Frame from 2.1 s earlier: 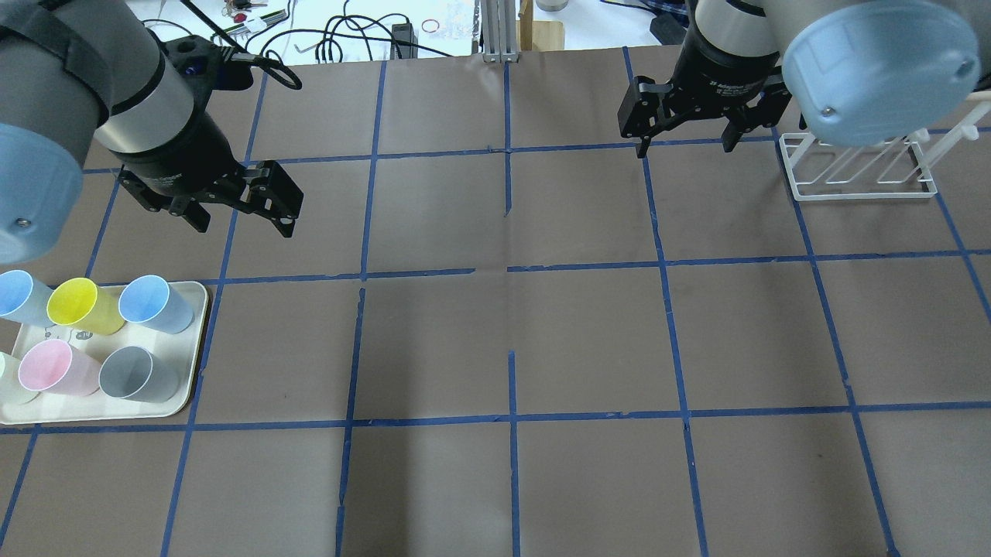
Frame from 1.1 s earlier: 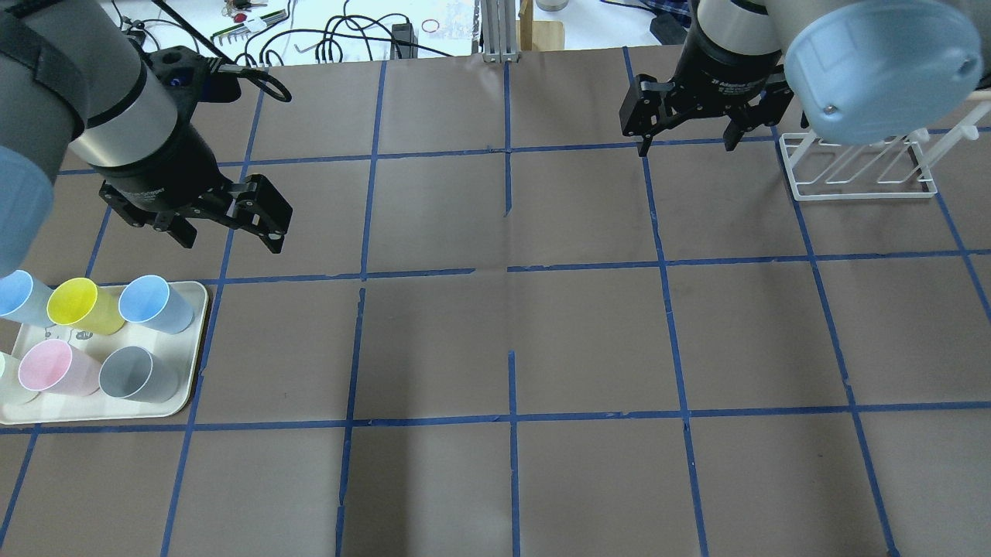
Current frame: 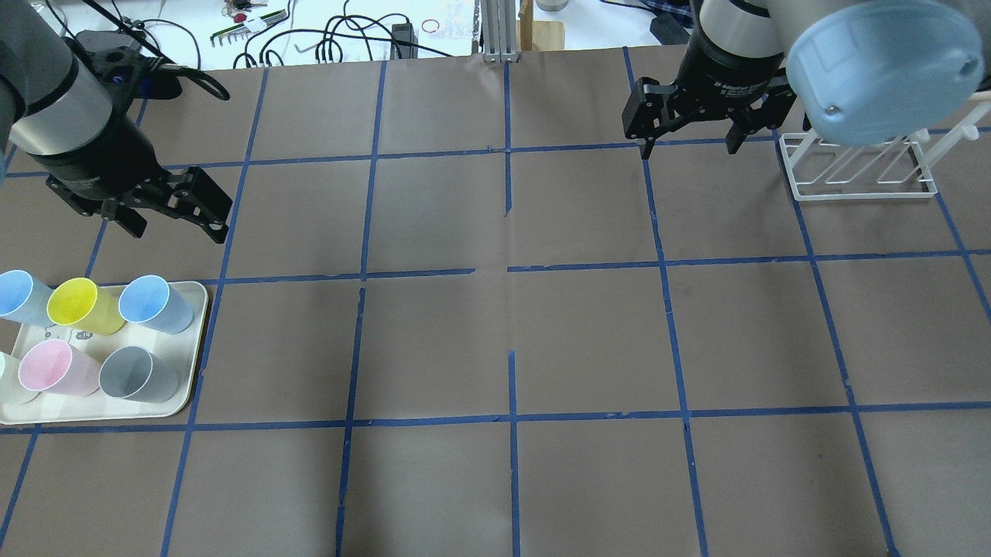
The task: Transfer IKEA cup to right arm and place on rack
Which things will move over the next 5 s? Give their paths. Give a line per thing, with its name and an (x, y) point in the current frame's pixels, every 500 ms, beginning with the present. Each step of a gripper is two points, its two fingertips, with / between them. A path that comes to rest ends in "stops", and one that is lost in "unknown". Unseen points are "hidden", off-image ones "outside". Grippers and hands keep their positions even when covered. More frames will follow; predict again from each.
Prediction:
light blue plastic cup: (156, 305) (156, 305) (156, 305) (156, 305) (156, 305) (156, 305) (158, 302) (159, 299) (144, 275) (190, 219) (277, 183)
robot's left gripper: (144, 231)/(219, 236) (94, 233)/(164, 241) (85, 245)/(145, 259) (85, 266)/(132, 282) (99, 269)/(138, 284) (112, 276)/(148, 291) (121, 281)/(153, 295) (137, 288)/(145, 291) (125, 267)/(126, 268) (152, 217)/(154, 217) (283, 176)/(285, 175)
robot's right gripper: (647, 152)/(726, 147) (648, 153)/(727, 148) (648, 153)/(727, 148) (648, 152)/(727, 148) (647, 153)/(726, 148) (646, 153)/(725, 148) (645, 154)/(725, 149) (645, 154)/(724, 149) (662, 149)/(741, 142) (740, 138)/(817, 126) (813, 144)/(880, 138)

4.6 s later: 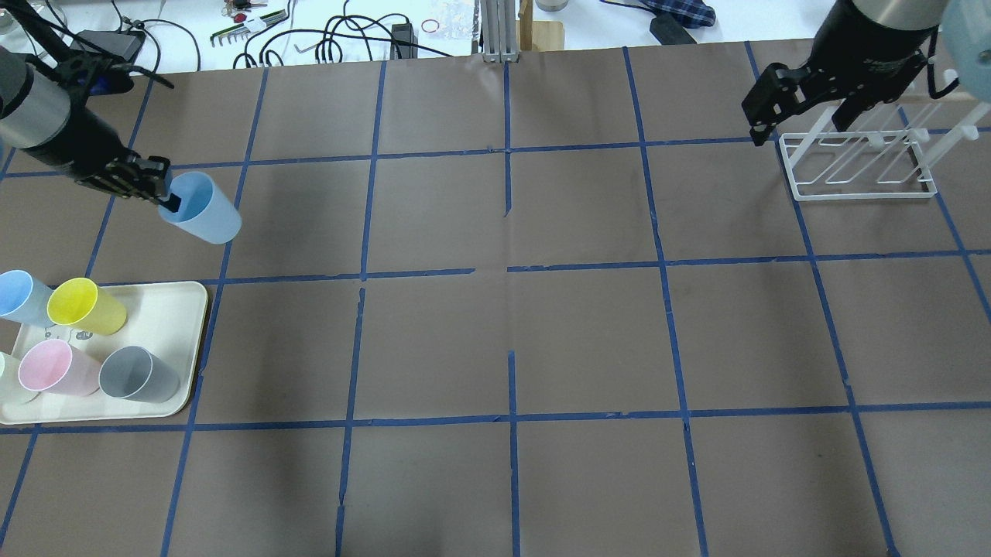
light blue plastic cup: (200, 207) (296, 177) (392, 147) (476, 125) (514, 129) (540, 133) (557, 134) stops
robot's left gripper: (175, 206)/(176, 206) (307, 171)/(308, 170) (409, 153)/(410, 151) (455, 155)/(455, 152) (489, 157)/(489, 154) (528, 180)/(527, 177) (543, 176)/(543, 173) stops
robot's right gripper: (757, 138)/(834, 125) (819, 147)/(883, 145) (818, 170)/(862, 197) (804, 148)/(828, 209) (796, 110)/(817, 194) (752, 105)/(778, 196) (686, 92)/(711, 186) (638, 98)/(667, 192) (598, 102)/(628, 195) (572, 91)/(601, 184) (570, 88)/(598, 181)

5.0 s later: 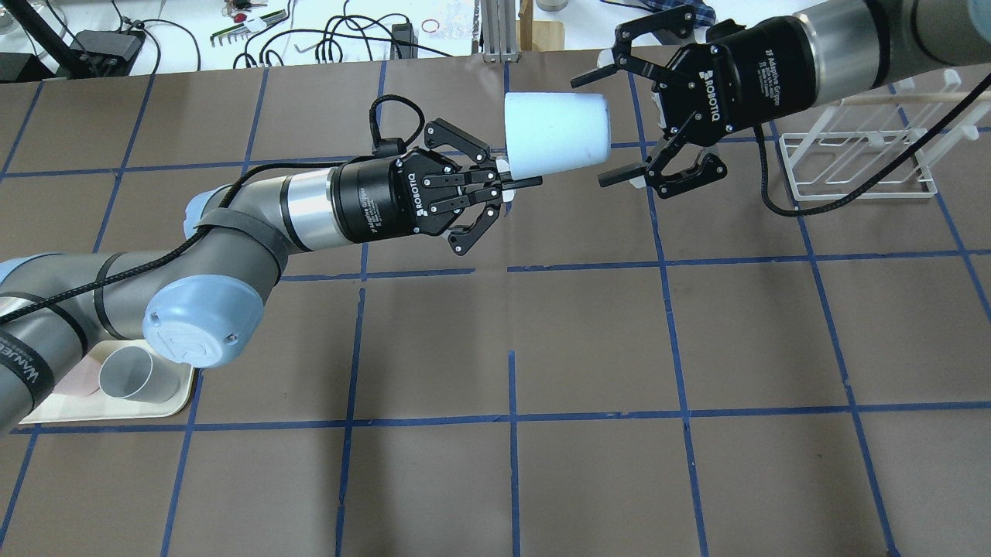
light blue plastic cup: (556, 133) (557, 132) (558, 131) (571, 126) (619, 139) (724, 158) (808, 152) (843, 147) (878, 141) (864, 149) (859, 162)
robot's left gripper: (545, 174)/(544, 171) (545, 173)/(544, 170) (546, 177)/(544, 167) (540, 201)/(530, 133) (477, 209)/(475, 143) (382, 216)/(413, 157) (286, 223)/(342, 194) (207, 232)/(279, 218) (185, 234)/(263, 222) (199, 238)/(277, 226) (211, 236)/(291, 228)
robot's right gripper: (570, 88)/(598, 181) (566, 96)/(587, 167) (570, 94)/(590, 161) (583, 87)/(601, 153) (623, 95)/(646, 151) (724, 142)/(768, 165) (815, 121)/(869, 119) (854, 109)/(906, 95) (873, 125)/(921, 111) (853, 132)/(899, 119) (837, 119)/(902, 102)

